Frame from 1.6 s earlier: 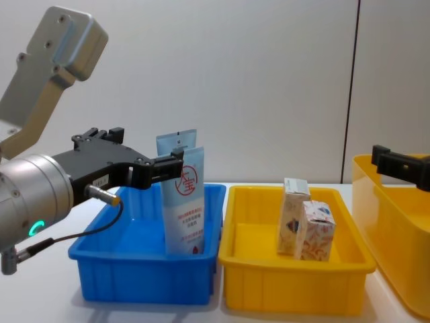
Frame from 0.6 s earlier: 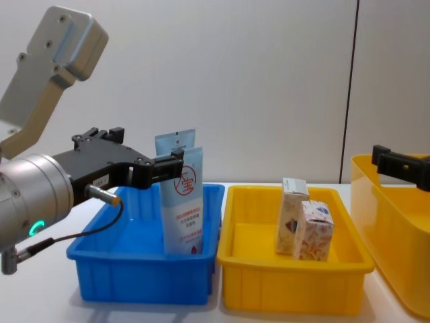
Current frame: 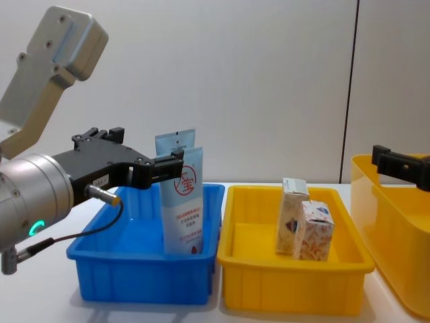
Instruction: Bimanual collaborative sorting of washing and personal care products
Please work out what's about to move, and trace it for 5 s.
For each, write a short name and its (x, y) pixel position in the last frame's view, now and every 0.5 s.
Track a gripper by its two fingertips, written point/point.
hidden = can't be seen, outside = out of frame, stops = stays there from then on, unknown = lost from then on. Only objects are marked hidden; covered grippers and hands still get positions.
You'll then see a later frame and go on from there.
light blue and white cleanser tube with red logo: (183, 210) (183, 210) (183, 210) (183, 210) (183, 210) (183, 210) (183, 210) (183, 210) (182, 210) (180, 206) (179, 198)
left gripper: (119, 135)/(179, 159) (119, 135)/(179, 159) (120, 138)/(179, 162) (122, 146)/(181, 169) (124, 165)/(179, 185) (126, 180)/(177, 196) (141, 187)/(187, 199) (156, 191)/(197, 198) (165, 192)/(198, 198) (172, 191)/(192, 195) (170, 182)/(190, 186)

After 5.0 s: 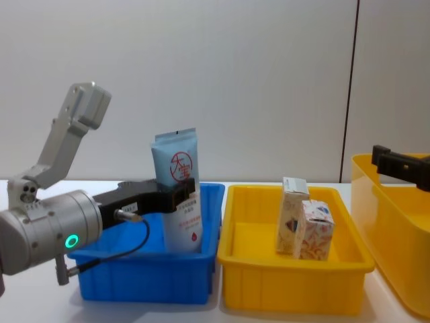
light blue and white cleanser tube with red logo: (179, 198) (176, 165) (180, 135) (209, 117) (238, 100) (247, 95) stops
left gripper: (170, 182)/(190, 186) (168, 148)/(188, 151) (171, 118)/(192, 119) (199, 101)/(221, 101) (226, 85)/(249, 83) (234, 79)/(259, 77) (237, 78)/(261, 76) stops
right gripper: (378, 155)/(429, 144) (378, 155)/(429, 144) (377, 155)/(429, 144) (377, 154)/(429, 144) (376, 154)/(429, 143) (349, 143)/(411, 133) (311, 144)/(369, 123) (278, 150)/(334, 119) (245, 156)/(298, 121) (233, 158)/(278, 126) (235, 151)/(269, 127)

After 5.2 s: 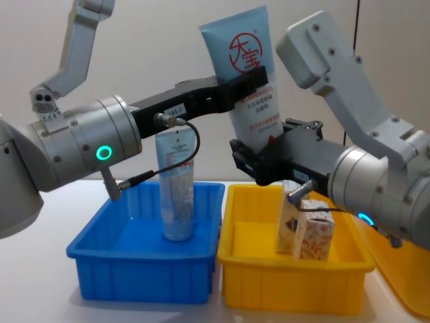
light blue and white cleanser tube with red logo: (249, 94) (261, 95) (307, 87) (386, 77) hidden hidden hidden hidden hidden hidden hidden
left gripper: (238, 78)/(262, 75) (234, 76)/(272, 74) (232, 74)/(277, 74) (232, 74)/(277, 75) (232, 74)/(277, 75) (232, 74)/(277, 75) (232, 74)/(277, 75) (232, 74)/(277, 75) (227, 80)/(273, 81) (216, 93)/(263, 98) (204, 107)/(253, 114)
right gripper: (236, 149)/(266, 128) (256, 143)/(282, 128) (303, 128)/(329, 118) (379, 113)/(400, 105) outside outside outside outside outside outside outside

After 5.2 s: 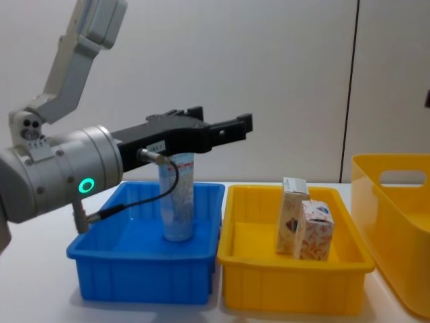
left gripper: (197, 114)/(247, 122) (169, 129)/(223, 144) (138, 135)/(196, 156) (122, 135)/(182, 158) stops
right gripper: (429, 100)/(429, 91) (400, 126)/(429, 116) (377, 154)/(429, 143) (377, 155)/(429, 144) (379, 157)/(429, 146) (377, 168)/(428, 160) (353, 192)/(414, 184) (330, 212)/(391, 203) (308, 223)/(370, 213) (287, 227)/(350, 217) (279, 234)/(343, 223)

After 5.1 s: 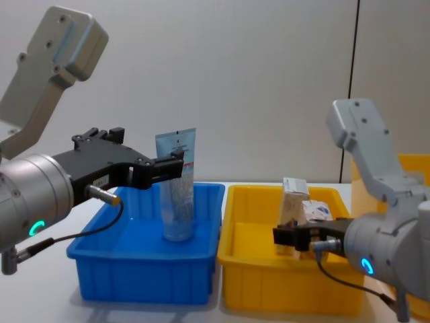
pink floral soap box: (314, 234) (310, 234) (306, 231) (303, 199) (335, 162) (392, 136) (426, 134) (427, 168) (427, 203) (423, 223) (417, 223)
right gripper: (277, 236)/(341, 224) (286, 236)/(327, 228) (291, 233)/(322, 226) (291, 192)/(323, 186) outside outside outside outside outside outside outside

